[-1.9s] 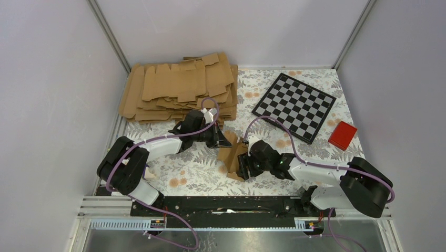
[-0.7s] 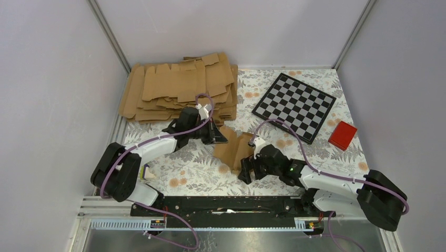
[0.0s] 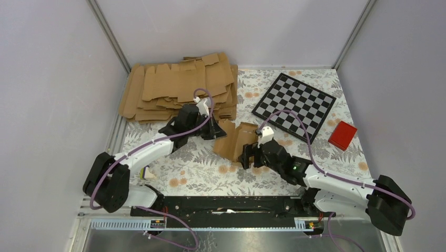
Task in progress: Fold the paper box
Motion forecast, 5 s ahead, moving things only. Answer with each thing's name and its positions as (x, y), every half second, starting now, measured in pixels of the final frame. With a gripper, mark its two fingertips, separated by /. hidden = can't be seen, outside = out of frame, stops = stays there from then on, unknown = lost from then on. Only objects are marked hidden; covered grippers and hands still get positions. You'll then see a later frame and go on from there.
robot's left gripper: (226, 134)/(226, 134) (222, 142)/(222, 142) (222, 142)/(222, 142) (222, 144)/(222, 144) (224, 145)/(224, 145) (226, 145)/(226, 145) stops
robot's right gripper: (239, 158)/(255, 152) (247, 144)/(265, 142) (251, 148)/(265, 146) (248, 146)/(257, 144) (249, 141)/(256, 140) (251, 140)/(257, 139) (255, 140)/(261, 139) (259, 139)/(259, 139) (256, 135)/(256, 135) (257, 134)/(258, 134) (254, 139)/(260, 139)

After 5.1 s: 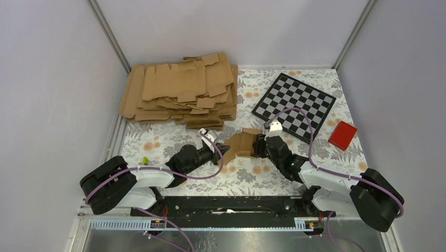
robot's left gripper: (230, 146)/(230, 146) (230, 147)/(230, 147) (232, 148)/(232, 148) (233, 148)/(233, 148) (233, 148)/(233, 148) (238, 151)/(238, 151) stops
robot's right gripper: (253, 144)/(261, 142) (250, 153)/(260, 150) (246, 157)/(259, 152) (249, 156)/(265, 153) (250, 158)/(263, 156) (249, 156)/(261, 155) (246, 157)/(260, 155) (244, 158)/(259, 154) (244, 162)/(259, 157) (250, 157)/(260, 156) (251, 155)/(259, 154)

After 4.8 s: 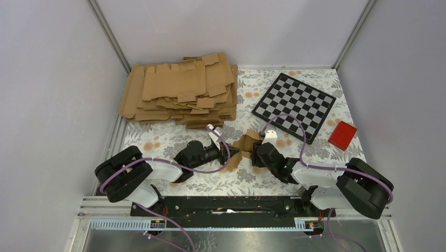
robot's right gripper: (252, 156)/(259, 155) (252, 155)/(261, 154) (250, 154)/(263, 153) (252, 157)/(268, 155) (255, 159)/(269, 157) (249, 157)/(262, 155) (246, 156)/(261, 154) (250, 155)/(264, 153) (253, 157)/(261, 156) stops

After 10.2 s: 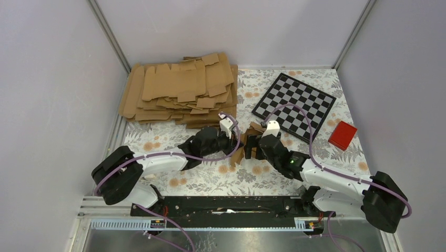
robot's left gripper: (243, 144)/(243, 144) (242, 143)/(242, 143) (241, 142)/(241, 142) (241, 141)/(241, 141) (238, 141)/(239, 141) (234, 137)/(240, 142) (224, 132)/(235, 138) (231, 157)/(239, 157) (236, 160)/(240, 157) (238, 157)/(242, 155) (243, 154)/(243, 154)
robot's right gripper: (245, 147)/(263, 145) (254, 143)/(273, 141) (248, 134)/(265, 128) (255, 132)/(274, 125) (250, 137)/(267, 131) (250, 139)/(259, 135) (254, 138)/(260, 137) (255, 140)/(261, 139) stops

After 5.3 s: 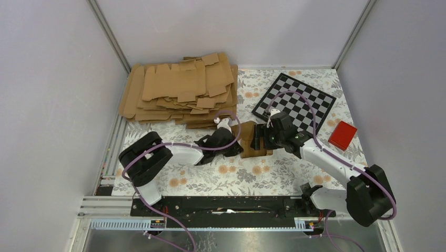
brown cardboard box: (252, 139) (245, 142) (242, 146) (241, 148) (241, 146) (238, 145) (236, 145) stops
robot's left gripper: (242, 149)/(242, 149) (226, 148)/(226, 148) (221, 150)/(224, 151) (221, 145)/(228, 148) (224, 140)/(228, 141) (220, 142)/(224, 143) (217, 141)/(223, 142) (214, 144)/(220, 145) (208, 148)/(218, 149) (200, 156)/(213, 150) (210, 160)/(225, 154)
robot's right gripper: (251, 145)/(266, 144) (255, 154)/(271, 156) (254, 150)/(269, 153) (253, 150)/(268, 152) (253, 150)/(267, 152) stops

